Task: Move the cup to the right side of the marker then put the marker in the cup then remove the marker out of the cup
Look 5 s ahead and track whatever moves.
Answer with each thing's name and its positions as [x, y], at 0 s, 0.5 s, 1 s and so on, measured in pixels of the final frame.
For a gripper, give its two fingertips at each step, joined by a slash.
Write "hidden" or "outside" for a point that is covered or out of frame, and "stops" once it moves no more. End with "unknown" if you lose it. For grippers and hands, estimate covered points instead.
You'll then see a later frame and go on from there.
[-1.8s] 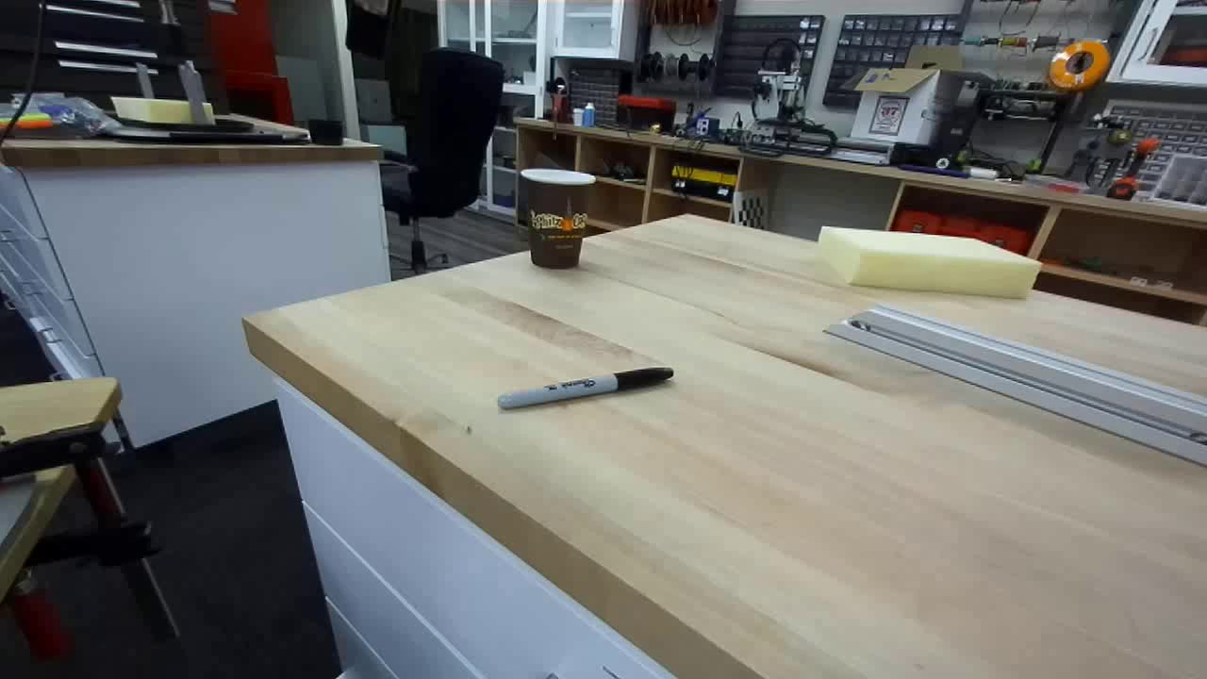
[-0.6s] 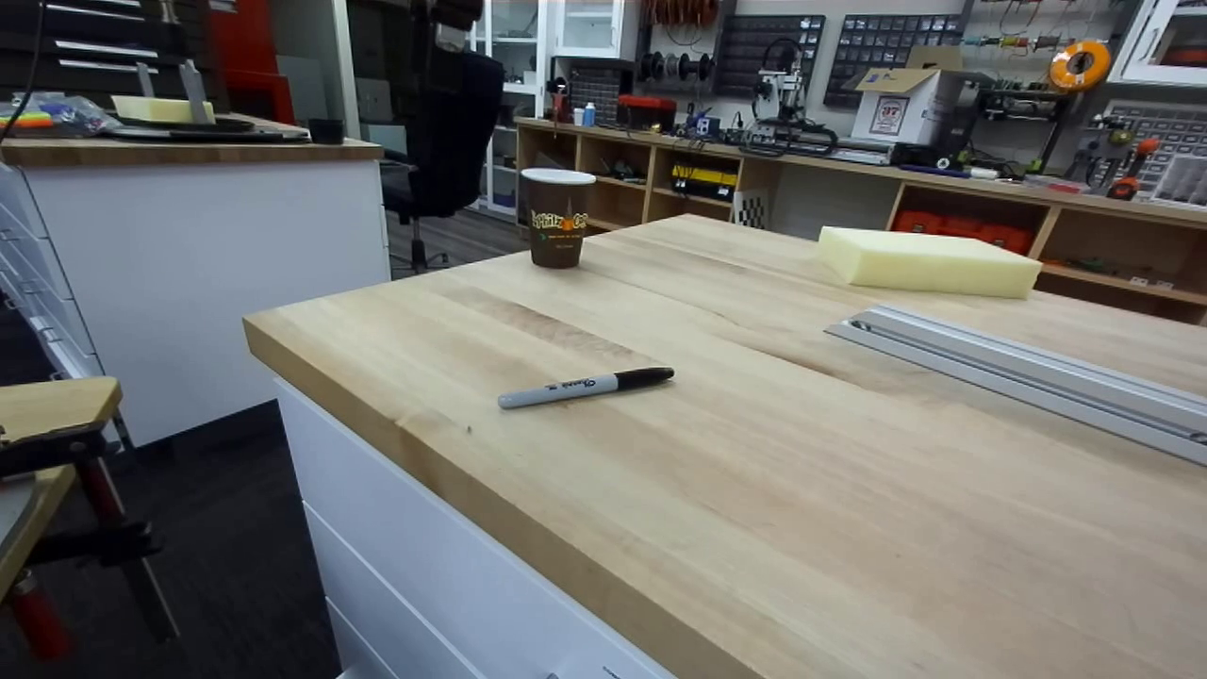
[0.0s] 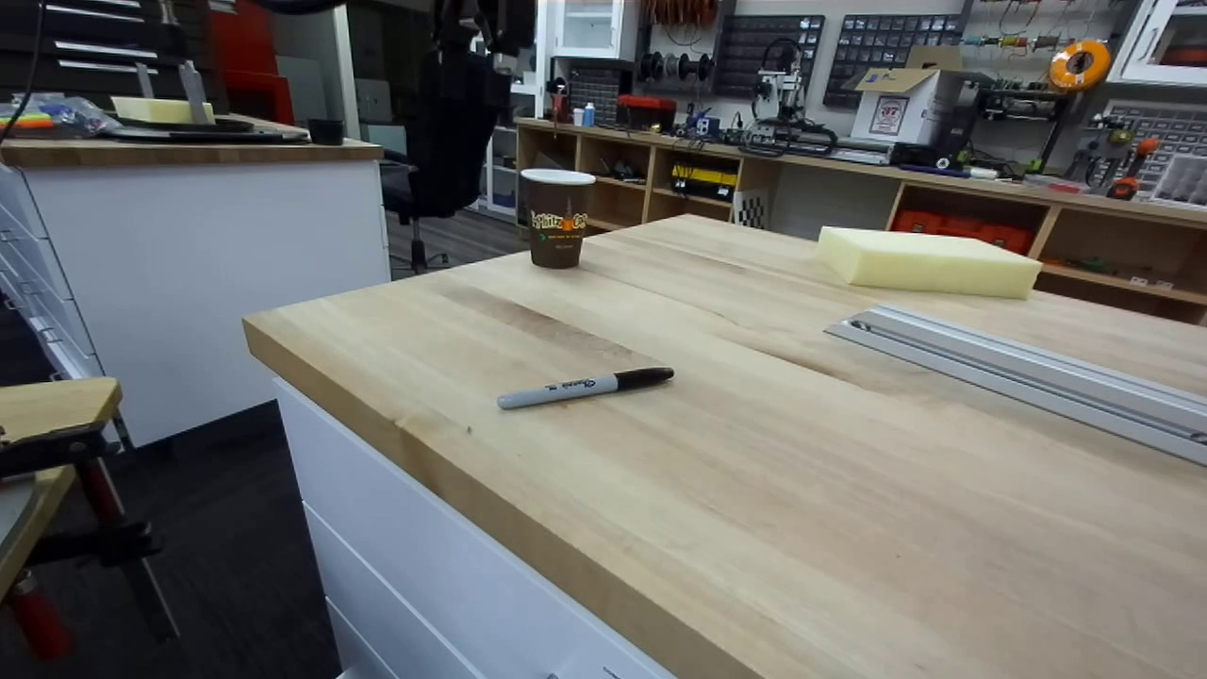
brown paper coffee cup: [556, 217] [556, 217] [556, 217] [556, 217] [557, 217] [564, 215] [570, 216] [578, 221] [593, 224] [608, 228] [636, 232]
black robot gripper: [453, 100]/[496, 106] [494, 133]/[542, 142] [534, 161]/[587, 172] [561, 157]/[616, 167] [574, 177]/[620, 189] [587, 188]/[606, 196] [591, 189]/[598, 194] [598, 186]/[604, 192] [616, 185]/[621, 190] [633, 184]/[639, 189] [662, 181]/[668, 187]

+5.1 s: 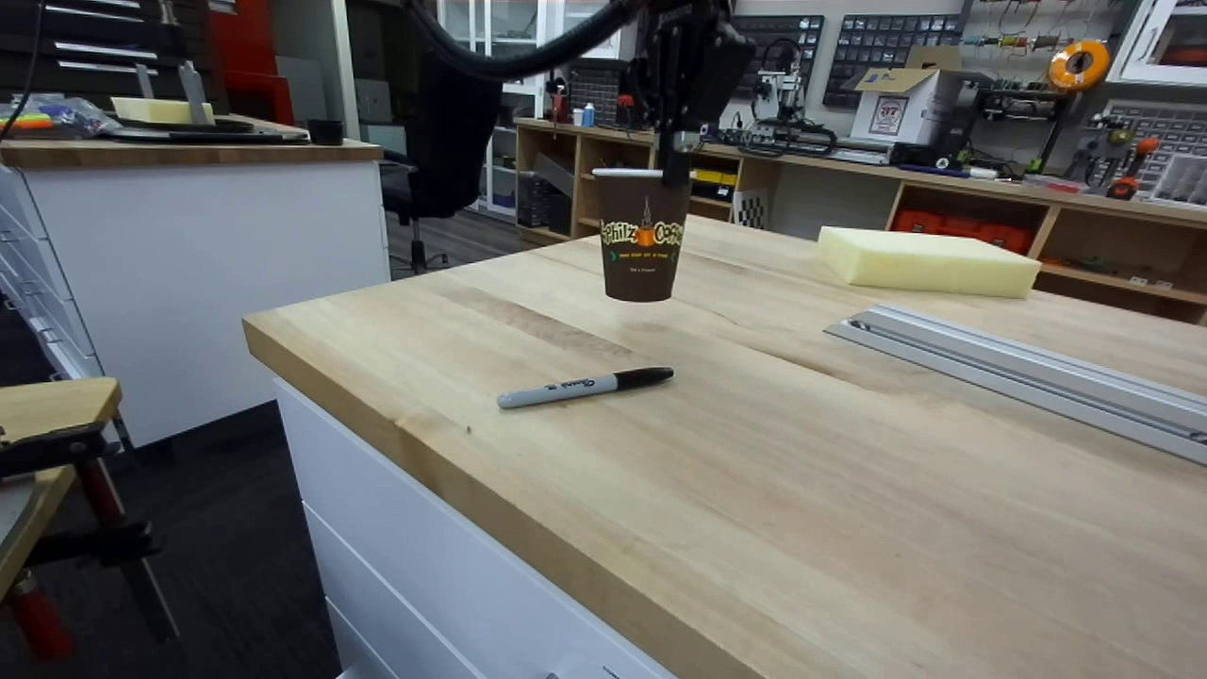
brown paper coffee cup: [641, 232] [666, 246] [692, 282] [717, 316] [726, 339] [738, 349] stops
black robot gripper: [668, 181]/[673, 187] [696, 187]/[703, 193] [723, 220]/[730, 227] [751, 251]/[760, 260] [740, 271]/[762, 285] [734, 220]/[799, 230] [663, 185]/[727, 194] [572, 197]/[619, 215] [532, 238]/[565, 268] [535, 270]/[579, 298] [539, 291]/[586, 323]

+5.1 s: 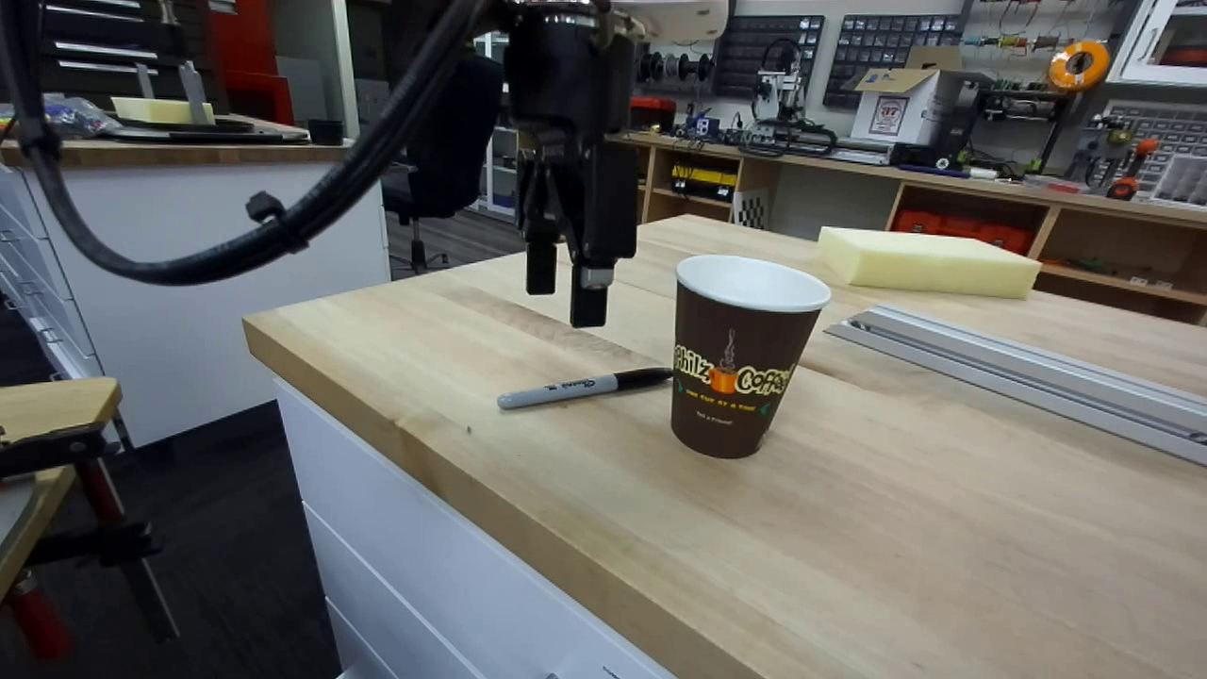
grey marker with black cap: [586, 389] [584, 383] [581, 378] [577, 370] [544, 324] [537, 257] [552, 226] [572, 216] [581, 202] [590, 188] [588, 174]
black robot gripper: [539, 294]/[586, 326] [550, 321]/[584, 346] [561, 348]/[581, 366] [569, 370]/[577, 382] [538, 325]/[546, 334] [533, 259]/[540, 266] [549, 228]/[556, 235] [570, 218]/[578, 225] [576, 203]/[585, 210] [582, 188]/[592, 195] [579, 174]/[588, 181]

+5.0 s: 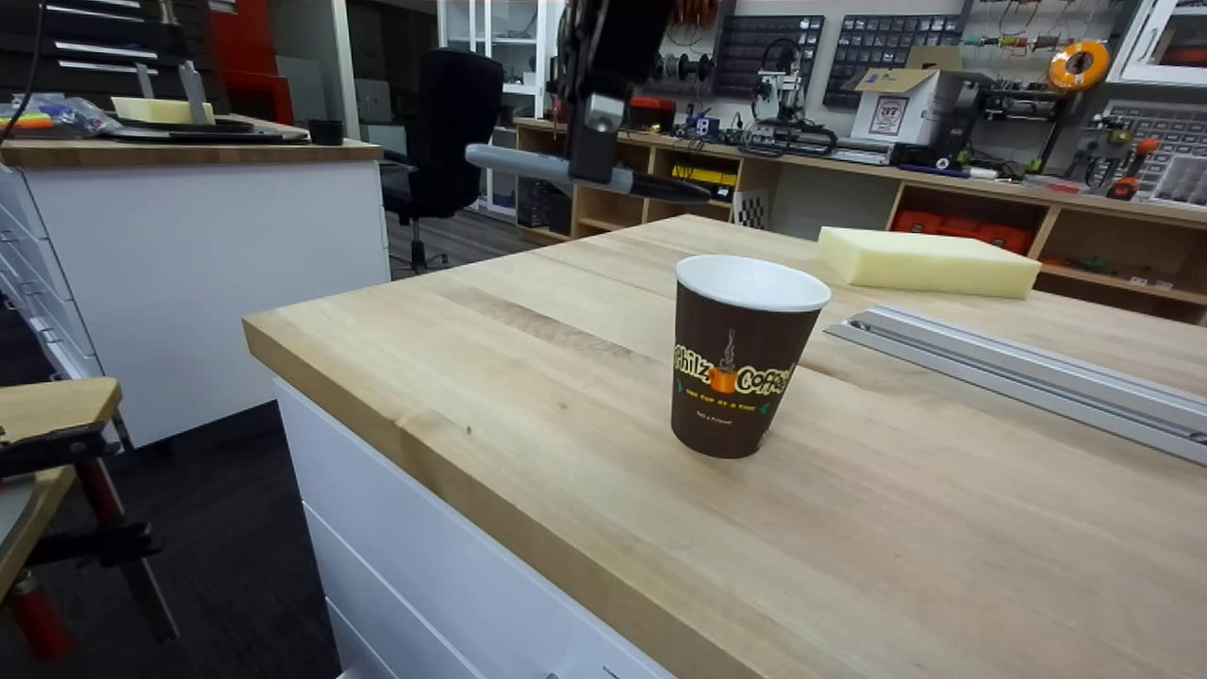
grey marker with black cap: [588, 174] [617, 207] [657, 208] [699, 208] [709, 224] [721, 334] [724, 343] stops
black robot gripper: [579, 174]/[588, 181] [611, 205]/[620, 213] [653, 208]/[664, 217] [697, 209]/[708, 219] [705, 226]/[719, 236] [705, 221]/[756, 230] [704, 192]/[773, 195] [702, 162]/[789, 157] [700, 132]/[805, 119] [674, 159]/[770, 157] [653, 187]/[739, 196]

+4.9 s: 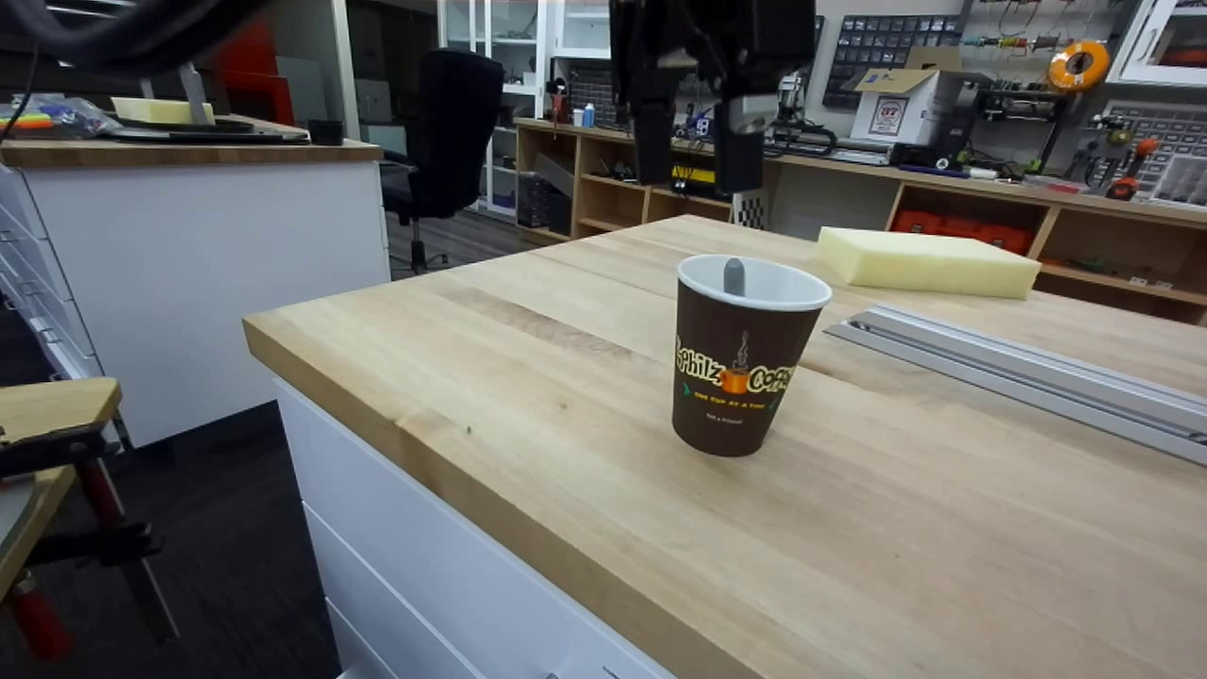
brown paper coffee cup: [741, 349] [741, 349] [741, 349] [741, 349] [741, 349] [741, 349] [781, 367] [817, 377] stops
grey marker with black cap: [728, 345] [728, 345] [728, 345] [728, 345] [728, 345] [728, 345] [759, 350] [802, 331] [832, 259] [826, 119] [703, 95]
black robot gripper: [653, 183]/[739, 191] [656, 217]/[739, 231] [655, 233]/[732, 256] [655, 248]/[723, 279] [668, 265]/[715, 289] [699, 275]/[732, 292] [732, 280]/[753, 290] [759, 264]/[776, 270] [793, 181]/[812, 183] outside [658, 23]/[668, 25]

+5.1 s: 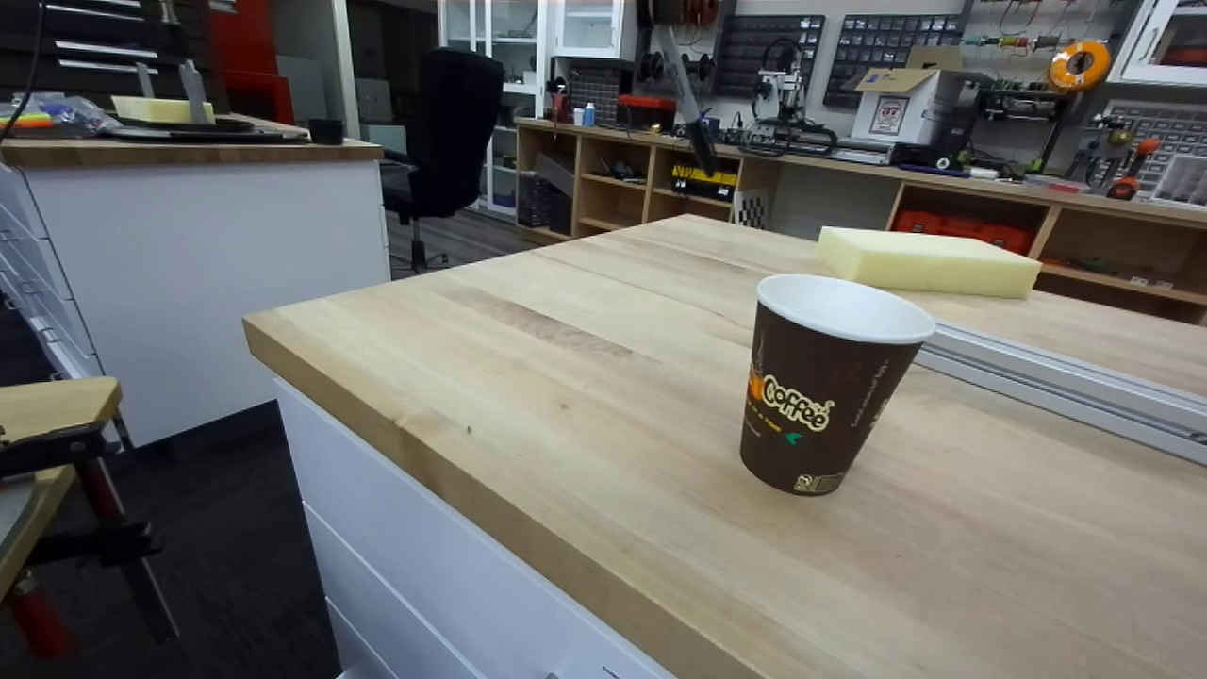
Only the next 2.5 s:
grey marker with black cap: [683, 96] [617, 121] [581, 170] [505, 270] [498, 289] [498, 289]
black robot gripper: [658, 23]/[668, 25] [595, 63]/[606, 65] [556, 123]/[568, 124] [510, 161]/[529, 167] [481, 157]/[530, 164] [472, 148]/[533, 155]

